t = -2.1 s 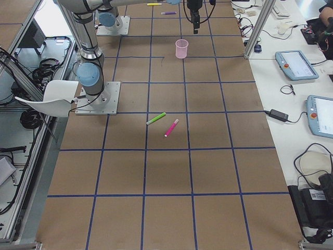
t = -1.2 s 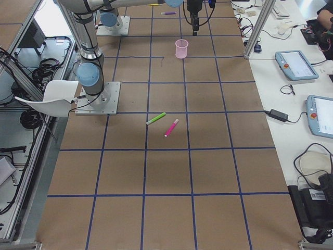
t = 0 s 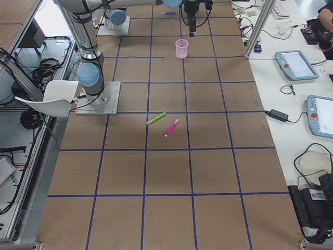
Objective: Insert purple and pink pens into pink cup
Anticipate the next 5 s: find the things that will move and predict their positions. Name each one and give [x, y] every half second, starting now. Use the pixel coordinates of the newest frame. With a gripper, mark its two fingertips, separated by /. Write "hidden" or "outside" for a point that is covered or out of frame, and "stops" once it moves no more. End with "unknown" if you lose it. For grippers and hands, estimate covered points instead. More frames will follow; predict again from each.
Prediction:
pink pen: [172, 128] [172, 128] [172, 128] [172, 128] [172, 128] [172, 128] [172, 128] [172, 128] [171, 128] [171, 127] [176, 100]
robot's left gripper: [177, 2]/[179, 7] [174, 6]/[177, 11] [173, 8]/[175, 13] [173, 10]/[174, 14] [173, 12]/[174, 15] [173, 11]/[174, 15] [173, 11]/[174, 14] [173, 12]/[174, 14] [174, 12]/[174, 13] [176, 11]/[176, 12] [178, 7]/[178, 8]
robot's right gripper: [189, 26]/[191, 36] [188, 26]/[190, 36] [188, 41]/[195, 52] [179, 78]/[191, 90] [170, 107]/[184, 116] [167, 124]/[180, 129] [166, 130]/[177, 134] [167, 131]/[173, 133] [167, 131]/[171, 132] [167, 131]/[170, 132] [174, 105]/[177, 106]

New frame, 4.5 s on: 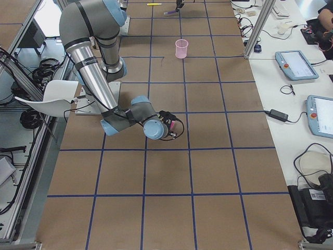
pink pen: [171, 127] [176, 97] [182, 68] [183, 52] [182, 48] [180, 45] [180, 45] [180, 47] stops
robot's left gripper: [176, 11]/[176, 11] [178, 6]/[179, 7] [181, 3]/[182, 3] outside/[185, 0] outside outside outside outside outside outside [193, 14]/[194, 14]
robot's right gripper: [167, 130]/[170, 131] [175, 101]/[178, 102] [181, 63]/[183, 64] [179, 46]/[181, 47] [179, 37]/[181, 37] [176, 40]/[178, 41] [175, 41]/[180, 42] [184, 33]/[195, 36] [189, 30]/[196, 38] [183, 30]/[185, 40] [182, 29]/[184, 39]

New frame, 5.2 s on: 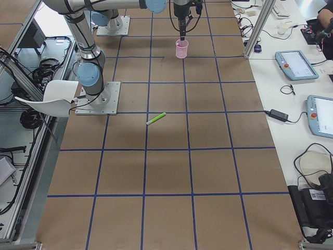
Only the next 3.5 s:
purple pen: hidden hidden hidden [186, 36] [185, 39] [185, 42] [184, 45] [184, 47]
robot's left gripper: [191, 18]/[192, 19] [190, 23]/[190, 23] [190, 27]/[191, 28] [190, 30]/[190, 31] [190, 31]/[190, 32] [189, 32]/[190, 33] [191, 21]/[194, 26] outside/[191, 3]

